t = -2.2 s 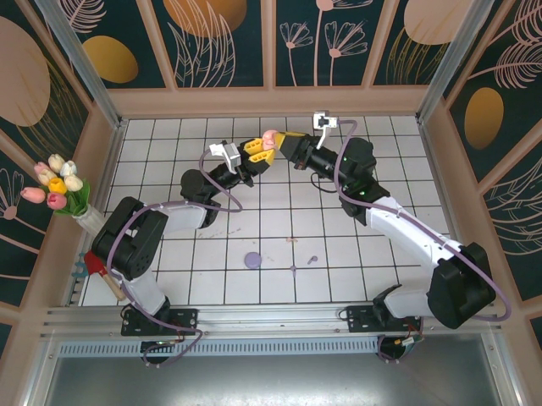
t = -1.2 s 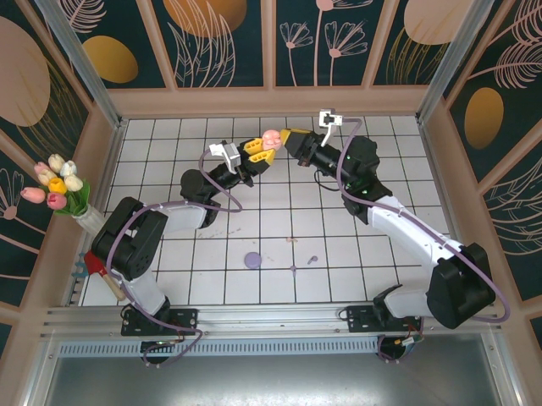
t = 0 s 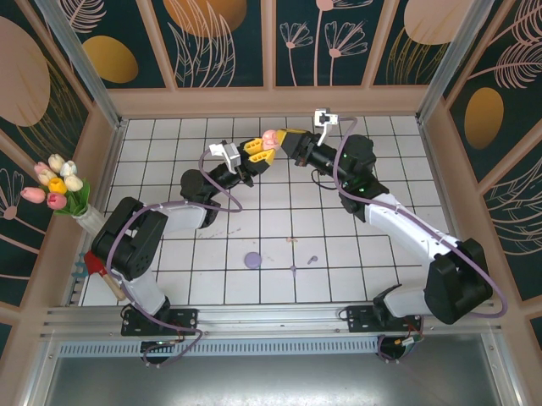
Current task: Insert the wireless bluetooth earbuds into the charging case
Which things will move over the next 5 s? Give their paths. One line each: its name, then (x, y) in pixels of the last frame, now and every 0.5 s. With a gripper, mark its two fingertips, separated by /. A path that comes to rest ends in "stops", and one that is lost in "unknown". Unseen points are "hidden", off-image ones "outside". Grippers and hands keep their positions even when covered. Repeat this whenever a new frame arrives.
pink charging case: (271, 140) (271, 140) (271, 141) (273, 141) (274, 141) (274, 141) (273, 141) (270, 144) (262, 144) (255, 145) (252, 145)
pink earbud: (274, 141) (274, 142) (274, 142) (276, 143) (276, 143) (276, 144) (276, 144) (274, 147) (266, 146) (260, 147) (257, 147)
robot's left gripper: (269, 144)/(273, 150) (269, 144)/(272, 150) (270, 144)/(273, 150) (271, 145)/(274, 151) (271, 145)/(274, 151) (271, 145)/(274, 150) (270, 144)/(273, 150) (268, 148)/(272, 154) (258, 144)/(263, 150) (253, 148)/(258, 154) (251, 148)/(256, 153)
robot's right gripper: (279, 133)/(281, 132) (275, 135)/(277, 134) (277, 136)/(279, 135) (279, 137)/(281, 136) (280, 138)/(282, 137) (281, 141)/(283, 140) (279, 143)/(286, 141) (296, 141)/(306, 140) (287, 201)/(302, 205) (292, 224)/(307, 225) (286, 232)/(300, 230)

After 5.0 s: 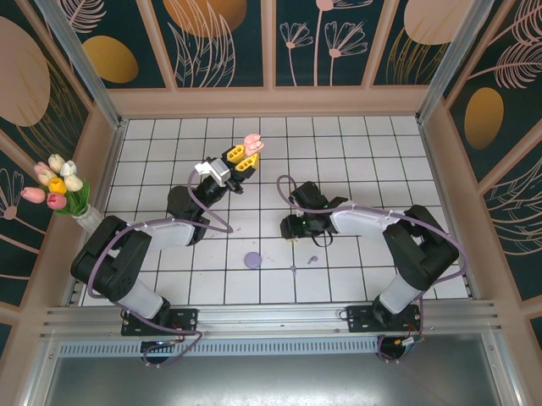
robot's right gripper: (286, 232)/(300, 230) (286, 237)/(298, 234) (284, 240)/(296, 235) (287, 240)/(296, 237) (291, 238)/(296, 237) (289, 238)/(297, 237) (290, 239)/(299, 239) (290, 239)/(299, 239) (293, 239)/(298, 238) (294, 229)/(298, 229) (300, 181)/(304, 181)

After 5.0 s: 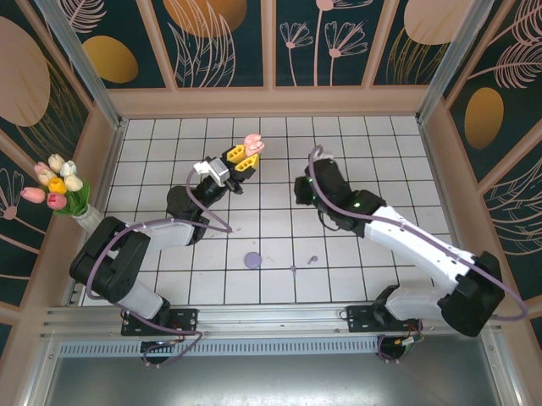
pink charging case: (253, 145) (261, 140) stops
pink earbud: (258, 147) (266, 143) (269, 140) hidden hidden hidden hidden hidden hidden hidden hidden
robot's left gripper: (251, 148)/(256, 154) (259, 144)/(263, 150) (262, 142)/(266, 148) stops
robot's right gripper: (300, 183)/(304, 183) (297, 120)/(302, 119) (276, 118)/(280, 117) (268, 122)/(271, 120) (264, 127)/(267, 125) (263, 129)/(266, 127) (262, 130)/(265, 129) (264, 132)/(267, 131) (262, 139)/(265, 137) stops

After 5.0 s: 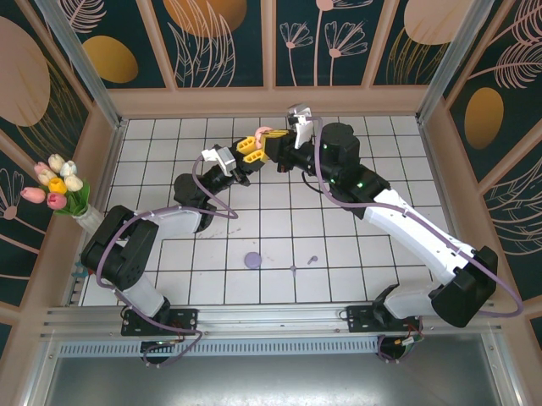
pink charging case: (263, 138) (263, 137) (260, 138) (258, 138) (255, 139) stops
pink earbud: (259, 140) (260, 138) (269, 154) (281, 173) (293, 193) (298, 207) hidden hidden (302, 224) stops
robot's left gripper: (263, 141)/(267, 147) (262, 140)/(266, 146) (262, 140)/(266, 146) (258, 139)/(262, 144) (253, 142)/(258, 148) stops
robot's right gripper: (263, 137)/(265, 136) (264, 135)/(266, 134) (265, 136)/(267, 135) (283, 148)/(284, 147) (297, 190)/(299, 190) (302, 207)/(303, 207) (303, 218)/(305, 219) (302, 221)/(311, 224) (301, 209)/(312, 214) (301, 213)/(310, 220) (299, 218)/(308, 224)

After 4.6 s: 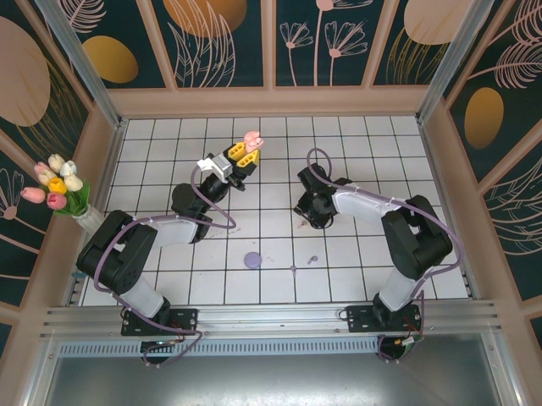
robot's right gripper: (301, 213)/(310, 220) (299, 218)/(308, 224) (294, 222)/(304, 229) (296, 219)/(305, 225) stops

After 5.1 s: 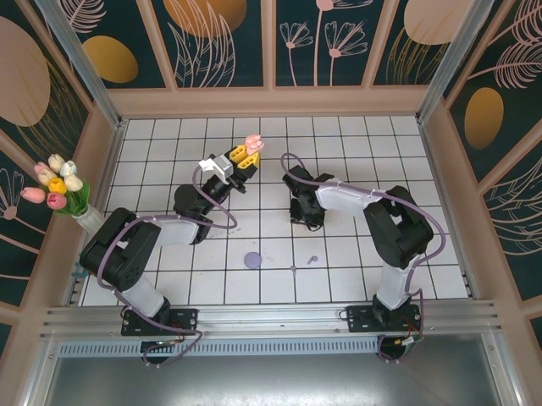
pink charging case: (253, 145) (253, 145) (254, 145) (254, 145) (254, 144) (255, 142) (257, 140) (262, 139) (270, 139) (276, 140) (276, 140)
pink earbud: (258, 147) (258, 147) (259, 147) (259, 147) (260, 146) (260, 145) (262, 143) (267, 141) (275, 141) (280, 142) (280, 143)
pink earbud: (304, 225) hidden hidden hidden hidden hidden hidden hidden hidden (284, 133) (280, 135)
robot's left gripper: (252, 148)/(257, 153) (252, 148)/(257, 153) (252, 148)/(257, 153) (252, 148)/(257, 153) (253, 148)/(257, 153) (254, 146)/(258, 151) (255, 143)/(260, 148) (259, 142)/(264, 148) (268, 142)/(271, 148) (274, 144)/(277, 150) (273, 143)/(276, 149)
robot's right gripper: (299, 221)/(307, 223) (299, 223)/(308, 224) (299, 223)/(307, 223) (299, 223)/(305, 223) (302, 223)/(306, 223) (302, 204)/(306, 204) (308, 174)/(312, 175) (304, 138)/(308, 139) (293, 124)/(298, 124) (287, 124)/(291, 122) (283, 129)/(286, 128)

